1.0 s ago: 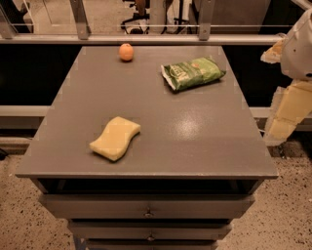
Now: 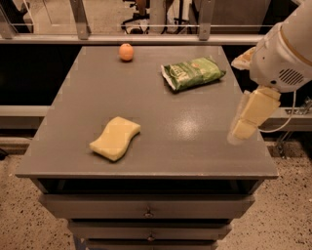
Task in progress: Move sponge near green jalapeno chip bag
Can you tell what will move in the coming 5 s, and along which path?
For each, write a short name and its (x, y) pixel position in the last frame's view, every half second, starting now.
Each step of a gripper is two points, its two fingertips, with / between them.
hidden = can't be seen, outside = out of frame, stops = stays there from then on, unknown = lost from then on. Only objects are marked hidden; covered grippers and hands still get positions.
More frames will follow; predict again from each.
yellow sponge: (115, 139) (115, 139) (115, 139) (115, 136) (115, 134) (146, 122) (177, 109) (180, 104) (188, 87) (195, 84) (201, 81)
green jalapeno chip bag: (192, 73) (192, 73) (192, 73) (192, 73) (192, 73) (192, 73) (192, 73) (192, 73) (192, 73) (193, 69) (194, 65)
robot gripper: (234, 142)/(233, 64) (185, 147)/(189, 80) (136, 153)/(145, 95) (127, 150)/(133, 106) (117, 147)/(122, 118) (149, 133)/(153, 106) (181, 119)/(185, 95) (184, 113)/(188, 91) (190, 95)/(196, 78) (196, 91)/(201, 75) (202, 87)/(207, 72)

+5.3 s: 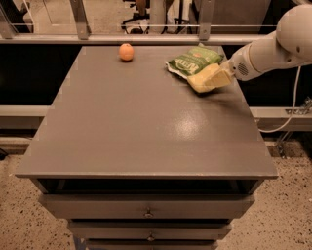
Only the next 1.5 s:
robot gripper: (206, 85)/(210, 70) (202, 92)/(210, 65) (211, 94)/(231, 59) (222, 94)/(252, 54)

